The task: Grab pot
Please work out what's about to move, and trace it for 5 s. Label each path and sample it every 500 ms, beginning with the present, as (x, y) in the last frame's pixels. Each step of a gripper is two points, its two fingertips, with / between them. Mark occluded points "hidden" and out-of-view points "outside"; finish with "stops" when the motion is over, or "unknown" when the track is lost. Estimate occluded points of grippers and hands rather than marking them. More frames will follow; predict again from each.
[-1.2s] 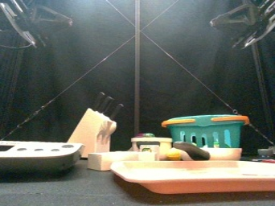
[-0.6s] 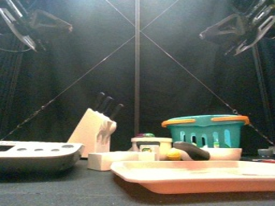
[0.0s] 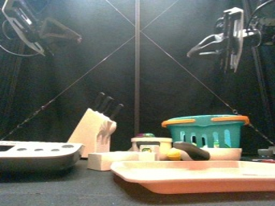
robot's left gripper: (74, 38)/(74, 38) (70, 46)/(70, 46) (69, 49)/(69, 49) (64, 51)/(64, 51) (61, 53)/(61, 53) (61, 54)/(61, 54) (60, 55)/(60, 55) (59, 56)/(59, 56) (59, 58)/(58, 58) stops
robot's right gripper: (192, 54)/(192, 54) (181, 78)/(181, 79) (179, 89)/(179, 90) (185, 99)/(186, 99) (187, 106)/(187, 106) (176, 120)/(179, 122) (166, 126)/(177, 130) (166, 132)/(177, 136) (162, 138)/(172, 141) (167, 140)/(168, 140) (166, 137)/(168, 138)

